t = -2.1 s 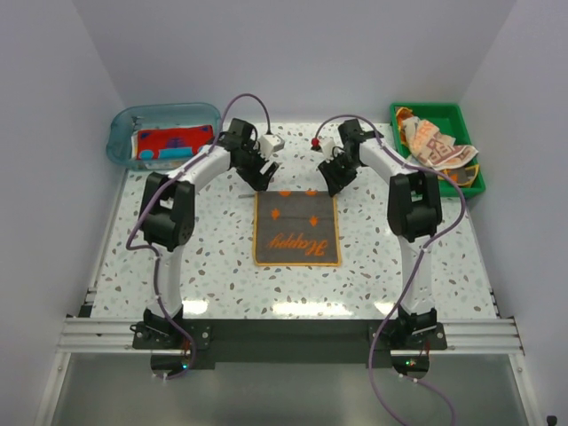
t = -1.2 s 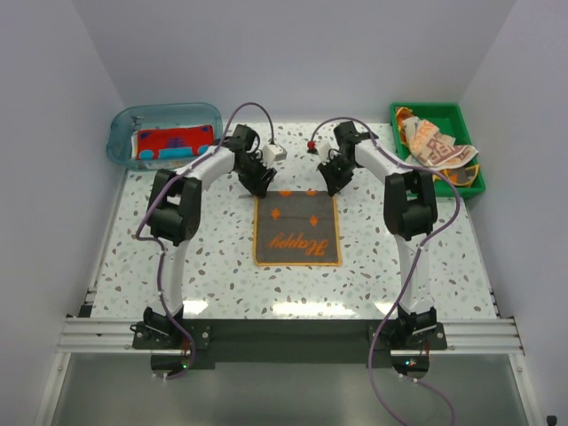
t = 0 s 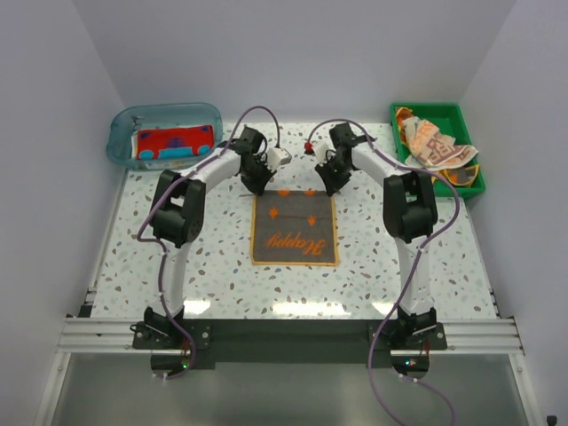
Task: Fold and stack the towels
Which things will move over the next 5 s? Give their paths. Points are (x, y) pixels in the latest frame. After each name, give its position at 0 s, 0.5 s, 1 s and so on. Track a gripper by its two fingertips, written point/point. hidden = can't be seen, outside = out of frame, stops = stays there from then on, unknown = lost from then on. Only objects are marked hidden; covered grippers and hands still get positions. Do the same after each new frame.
grey and orange towel: (294, 227) (296, 221) (296, 220) (296, 232) (297, 236) (297, 237) (298, 239) stops
robot's left gripper: (262, 194)/(262, 194) (260, 189)/(261, 189) (257, 188)/(257, 188) (258, 216)/(258, 217) (259, 237)/(259, 237) (259, 236)/(260, 237) (260, 250)/(260, 251) (252, 240)/(266, 246) (263, 245)/(273, 248) (259, 262)/(266, 263) (263, 222)/(275, 223)
robot's right gripper: (329, 194)/(329, 194) (330, 184)/(330, 184) (332, 183)/(332, 183) (337, 212)/(337, 212) (337, 221)/(337, 221) (338, 219)/(338, 219) (337, 233)/(337, 233) (334, 242)/(339, 241) (325, 233)/(329, 232) (329, 248)/(333, 247) (316, 212)/(320, 212)

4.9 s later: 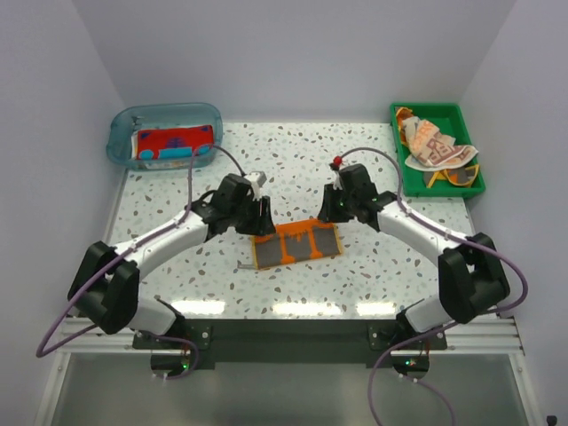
robot's left gripper: (260, 230)/(274, 231) (266, 228)/(276, 228) (215, 185)/(242, 181) (185, 225)/(212, 217) (184, 224)/(211, 216) (203, 230)/(228, 221) (240, 232)/(260, 221) (251, 239)/(267, 226) (249, 238)/(264, 226) (218, 229)/(237, 220) (235, 221)/(253, 215)
robot's right gripper: (320, 218)/(324, 217) (323, 218)/(328, 219) (284, 224)/(302, 215) (262, 263)/(271, 250) (261, 258)/(268, 248) (266, 250)/(266, 250) (261, 239)/(261, 239) (258, 241)/(258, 241) (260, 241)/(260, 241) (270, 244)/(284, 235) (321, 229)/(330, 227)

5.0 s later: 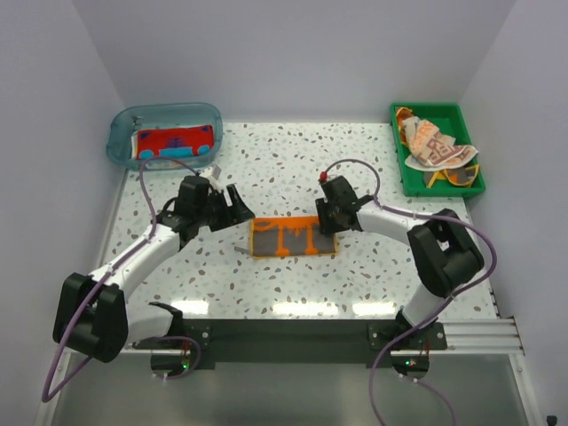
grey and orange towel: (293, 237) (308, 229) (308, 228) (308, 228) (308, 228) (307, 227) (306, 229) (305, 230) (293, 222) (248, 169) (209, 133)
robot's left gripper: (235, 221)/(253, 215) (215, 219)/(239, 212) (197, 222)/(223, 214) (197, 222)/(223, 214) (198, 223)/(224, 215) (221, 229)/(243, 219) (251, 234)/(270, 221) (260, 237)/(276, 224) (262, 220)/(262, 220) (225, 150)/(225, 150) (177, 122)/(178, 122)
robot's right gripper: (321, 229)/(330, 227) (328, 210)/(341, 206) (276, 247)/(289, 235) (268, 255)/(278, 244) (276, 250)/(278, 249) (279, 249)/(279, 249) (272, 242)/(272, 242) (268, 242)/(268, 242) (262, 246)/(276, 239) (279, 241)/(304, 227) (294, 242)/(319, 226)

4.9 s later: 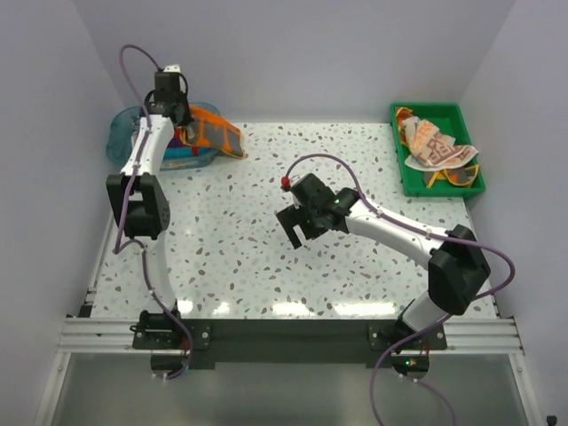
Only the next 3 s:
grey and orange towel: (213, 132) (186, 140) (175, 143) stops
robot's left gripper: (184, 120)/(184, 120) (150, 131)/(150, 131) (124, 134)/(152, 129) (126, 116)/(158, 108) (152, 170)/(185, 163) (107, 210)/(147, 199) (105, 210)/(145, 199)
robot's right gripper: (293, 242)/(318, 226) (299, 243)/(324, 227) (311, 225)/(338, 214) (407, 180)/(441, 191) (402, 192)/(439, 201) (445, 220)/(485, 229) (445, 231)/(485, 240)

